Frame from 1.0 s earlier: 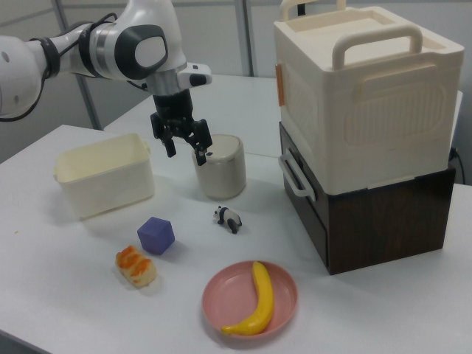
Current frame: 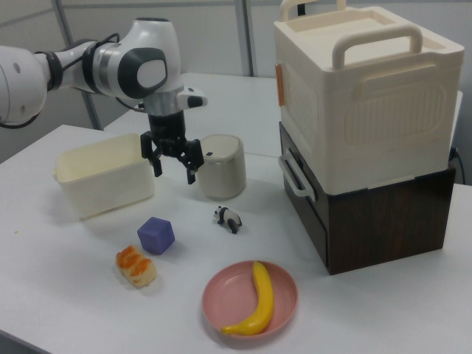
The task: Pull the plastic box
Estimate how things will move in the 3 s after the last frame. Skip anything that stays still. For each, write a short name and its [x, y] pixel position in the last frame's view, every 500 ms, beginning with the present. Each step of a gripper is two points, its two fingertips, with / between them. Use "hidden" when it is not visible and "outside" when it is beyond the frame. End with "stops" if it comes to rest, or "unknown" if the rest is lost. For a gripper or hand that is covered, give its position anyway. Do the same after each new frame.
cream plastic box: [105, 176] [105, 176] [105, 176] [105, 176] [108, 183] stops
gripper: [191, 183]/[161, 176] [162, 170]/[128, 166] [131, 155]/[97, 161] [117, 159]/[86, 171] [133, 174]/[101, 185] [136, 163]/[102, 173] [152, 145]/[121, 144]

